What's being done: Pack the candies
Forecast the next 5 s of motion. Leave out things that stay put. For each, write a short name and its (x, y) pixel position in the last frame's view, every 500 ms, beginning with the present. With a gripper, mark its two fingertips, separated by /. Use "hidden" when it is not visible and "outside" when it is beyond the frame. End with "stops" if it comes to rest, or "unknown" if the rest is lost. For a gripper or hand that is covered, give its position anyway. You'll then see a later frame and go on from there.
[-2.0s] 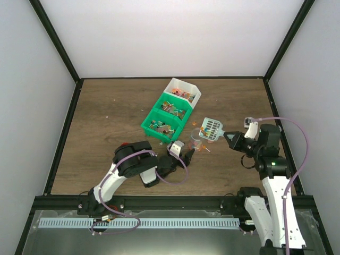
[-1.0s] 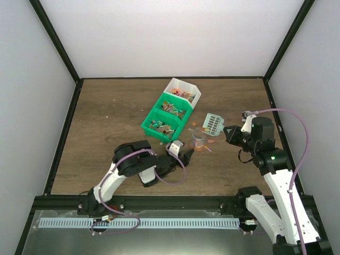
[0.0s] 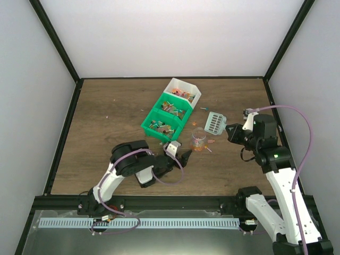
light blue slotted scoop: (216, 124) (208, 117) (201, 111) (193, 104) (194, 109) (213, 118) (213, 131) (204, 137) (197, 140) (187, 131) (178, 122)
clear candy jar: (198, 139) (198, 139) (198, 139) (198, 139) (198, 139) (198, 139) (198, 140) (190, 147) (185, 152) stops
robot's left gripper: (181, 145)/(190, 151) (171, 152)/(181, 158) (155, 122)/(168, 125) (139, 111)/(150, 111) (141, 118)/(153, 119) (143, 119)/(155, 120) (143, 119)/(155, 121) (143, 119)/(155, 121) (146, 119)/(157, 121) (146, 113)/(155, 115) (147, 115)/(152, 117)
robot's right gripper: (227, 127)/(228, 127) (219, 113)/(220, 113) (211, 105)/(212, 106) (204, 104)/(206, 105) (206, 108)/(207, 109) (224, 120)/(225, 121) (221, 133)/(222, 134) (213, 138)/(214, 138) (209, 143)/(210, 144) (203, 116)/(204, 116) (186, 118)/(187, 118)

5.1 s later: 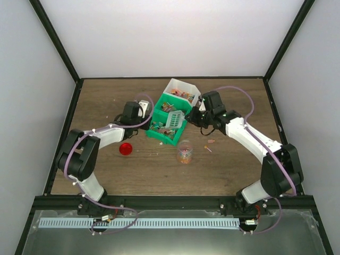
light blue slotted scoop: (175, 120) (174, 117) (181, 117) (187, 118) (189, 119) (190, 124) (186, 124) (181, 122) (182, 121) (186, 123) (182, 123)
green and white candy bins: (173, 112) (173, 111) (177, 109) (180, 108) (181, 107) (182, 107) (181, 107) (179, 105) (177, 104) (179, 105) (180, 106)
batch of colourful lollipops: (164, 129) (164, 129) (169, 127) (172, 125) (173, 124) (174, 124) (173, 123) (172, 122) (170, 120) (172, 122) (172, 122)
robot's left gripper: (148, 117)/(152, 118) (152, 118)/(153, 118) (157, 117)/(158, 117) (162, 114)/(163, 114) (162, 114)/(163, 114) (162, 114)/(164, 114) (163, 114)/(164, 114) (161, 114)/(162, 114) (159, 113)/(160, 113) (162, 114)/(163, 114) (162, 114)/(163, 114)
robot's right gripper: (185, 118)/(187, 118) (185, 114)/(186, 115) (190, 115)/(191, 116) (197, 116)/(198, 116) (198, 114)/(199, 115) (199, 120)/(200, 121) (193, 118)/(194, 119) (187, 117)/(189, 117) (187, 115)/(189, 116) (194, 114)/(195, 115) (188, 115)/(189, 116)

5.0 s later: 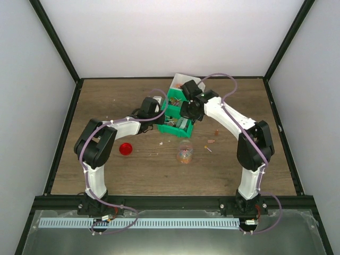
light blue slotted scoop: (182, 123) (179, 121) (180, 120) (183, 121) (177, 120) (175, 121) (174, 125) (176, 126) (179, 126) (182, 125) (186, 124)
batch of colourful lollipops: (172, 122) (171, 120) (172, 119) (175, 121) (174, 120) (172, 122) (171, 125) (172, 126) (175, 126) (178, 125) (181, 123)
robot's left gripper: (162, 114)/(163, 114) (159, 112)/(160, 113) (160, 112)/(161, 112) (163, 113)/(165, 113) (163, 113)/(164, 113) (161, 114)/(167, 115) (159, 111)/(167, 112) (159, 112)/(167, 113) (158, 112)/(166, 114) (156, 113)/(164, 114) (153, 118)/(161, 118)
robot's right gripper: (187, 116)/(189, 116) (187, 119)/(188, 119) (188, 119)/(189, 120) (195, 119)/(196, 119) (182, 118)/(183, 118) (184, 122)/(184, 122) (184, 125)/(184, 126) (188, 126)/(189, 126) (191, 125)/(192, 125) (197, 127)/(198, 127) (200, 124)/(200, 125)

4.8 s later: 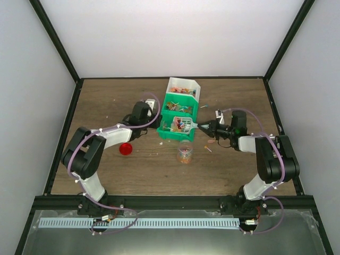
light blue slotted scoop: (184, 125) (190, 121) (195, 118) (199, 123) (200, 131) (201, 135) (203, 134) (204, 134) (203, 135) stops
batch of colourful lollipops: (180, 124) (184, 120) (189, 116) (193, 122) (194, 129) (194, 134) (197, 134) (197, 134) (195, 136) (194, 139) (193, 141)
robot's left gripper: (155, 116)/(162, 117) (151, 121)/(160, 122) (153, 128)/(161, 130) (155, 134)/(164, 136) (152, 139)/(162, 141) stops
robot's right gripper: (198, 125)/(199, 126) (204, 121)/(204, 121) (210, 120)/(210, 121) (215, 126)/(215, 127) (215, 134)/(216, 134) (216, 138)/(217, 138) (219, 137)/(219, 137) (219, 138)/(220, 138) (219, 137)/(220, 138) stops

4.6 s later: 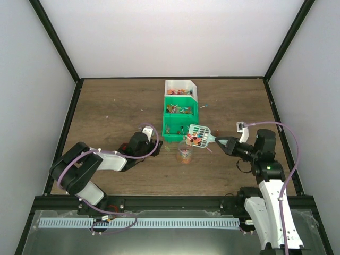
batch of colourful lollipops: (193, 139) (193, 142) (192, 144) (191, 146) (188, 147) (187, 148) (187, 150) (185, 151) (184, 153) stops
robot's right gripper: (216, 139)/(217, 139) (217, 139)/(218, 139) (218, 138)/(219, 138) (216, 138)/(217, 139) (212, 138)/(213, 138) (215, 136)/(216, 136) (216, 136)/(217, 136) (215, 135)/(216, 135) (207, 138)/(208, 138) (207, 136)/(208, 136) (207, 134)/(208, 134)

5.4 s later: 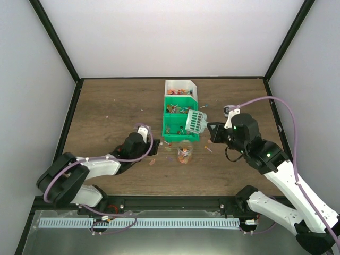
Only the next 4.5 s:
light blue slotted scoop: (198, 122) (191, 98) (186, 79) (191, 77) (197, 80) (205, 81) (209, 81) (207, 86) (207, 94) (207, 101)
robot's left gripper: (149, 139)/(161, 141) (156, 122)/(169, 123) (148, 117)/(160, 117) (139, 99)/(152, 97) (162, 92)/(173, 87) (169, 113)/(177, 102) (167, 118)/(173, 109) (169, 114)/(172, 109) (168, 112)/(171, 108) (166, 112)/(172, 108)
robot's right gripper: (208, 124)/(210, 124) (205, 106)/(206, 106) (198, 71)/(199, 72) (204, 75)/(205, 76) (217, 76)/(217, 77) (221, 79)/(222, 80) (224, 81)/(224, 82) (223, 83)/(224, 85) (222, 90)/(222, 92) (212, 99)/(213, 101)

